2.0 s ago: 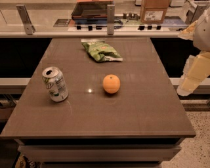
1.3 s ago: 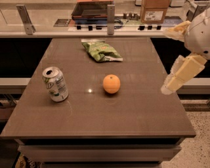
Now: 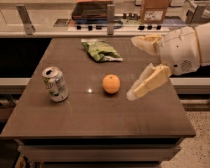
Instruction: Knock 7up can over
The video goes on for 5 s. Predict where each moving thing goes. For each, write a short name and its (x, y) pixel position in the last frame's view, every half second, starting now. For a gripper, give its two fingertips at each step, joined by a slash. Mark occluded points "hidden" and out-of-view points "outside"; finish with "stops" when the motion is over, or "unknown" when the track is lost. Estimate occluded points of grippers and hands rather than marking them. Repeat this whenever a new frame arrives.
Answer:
robot gripper: (130, 97)/(133, 40) (122, 94)/(126, 38) (114, 91)/(120, 36) (103, 89)/(111, 37) (89, 90)/(100, 43) (77, 91)/(93, 48) (66, 91)/(84, 50) (55, 94)/(76, 54) (50, 96)/(71, 57) (48, 97)/(71, 59) (49, 97)/(71, 63)

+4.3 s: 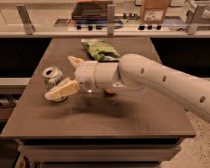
silver and green 7up can: (55, 84) (55, 84) (55, 84) (55, 83) (54, 81) (59, 80) (63, 79) (66, 75) (69, 72) (67, 73) (63, 76)
robot gripper: (48, 96)/(70, 58) (49, 98)/(71, 61) (50, 97)/(69, 66) (51, 88)/(62, 70) (51, 86)/(60, 69) (55, 84)/(64, 68) (59, 83)/(67, 67) (62, 79)/(69, 62) (64, 75)/(71, 58) (62, 76)/(68, 60) (57, 78)/(64, 62)

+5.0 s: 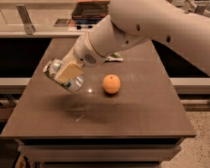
silver and green 7up can: (63, 76) (67, 79) (67, 81) (66, 84) (64, 86) (62, 88) (59, 90) (62, 90) (64, 90) (63, 85) (68, 81)
robot gripper: (57, 78)/(64, 62) (60, 81)/(66, 66) (60, 84)/(66, 69) (59, 87)/(64, 72) (57, 90)/(62, 75) (54, 92)/(60, 77) (51, 94)/(57, 79) (53, 91)/(59, 78) (56, 89)/(62, 77) (51, 81)/(62, 70) (48, 82)/(62, 66)

